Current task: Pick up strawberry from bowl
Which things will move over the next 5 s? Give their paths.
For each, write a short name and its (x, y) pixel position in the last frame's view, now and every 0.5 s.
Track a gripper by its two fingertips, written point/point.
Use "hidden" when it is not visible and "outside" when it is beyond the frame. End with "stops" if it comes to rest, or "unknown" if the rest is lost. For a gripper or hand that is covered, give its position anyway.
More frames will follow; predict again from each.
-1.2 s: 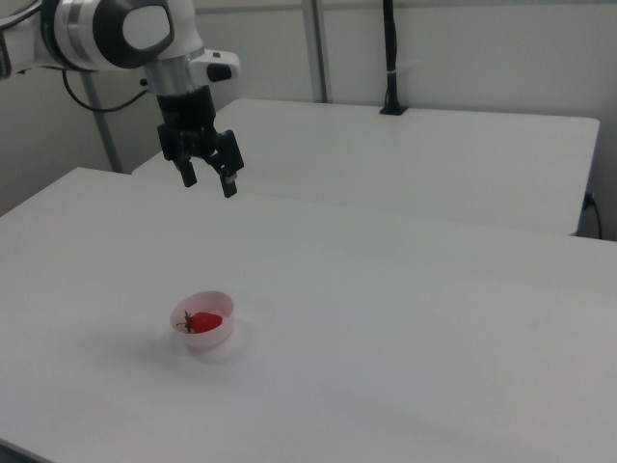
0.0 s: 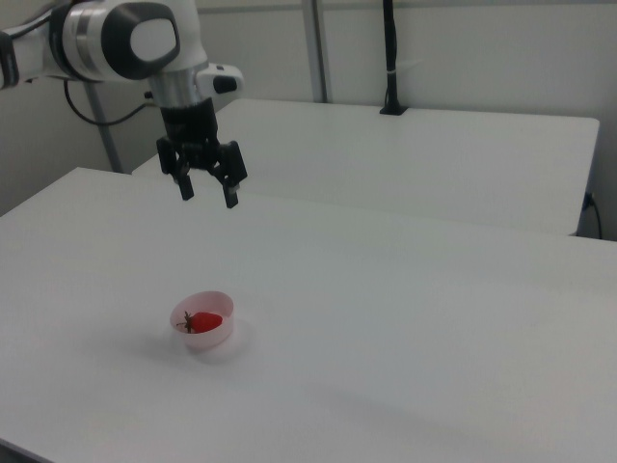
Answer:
red strawberry: (201, 323) (201, 323) (201, 323) (201, 323) (201, 323) (201, 322) (209, 313) (226, 297) (243, 281) (291, 303) (322, 319)
gripper: (232, 206)/(192, 200) (211, 262)/(174, 256) (212, 301)/(189, 288) (214, 316)/(195, 304) (216, 324)/(199, 311) (215, 332)/(201, 319) (214, 331)/(205, 323) (212, 313)/(202, 305) (253, 286)/(236, 281) (323, 316)/(305, 310) (342, 322)/(313, 314)

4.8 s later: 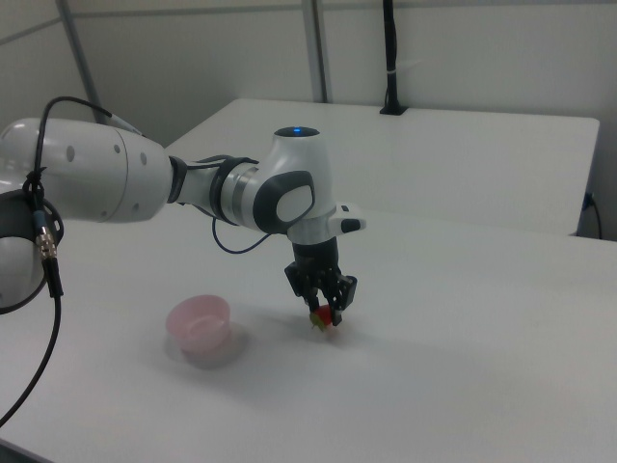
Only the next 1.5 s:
gripper: (337, 324)/(318, 318) (346, 306)/(307, 295) (272, 235)/(232, 229) (221, 200)/(183, 193)

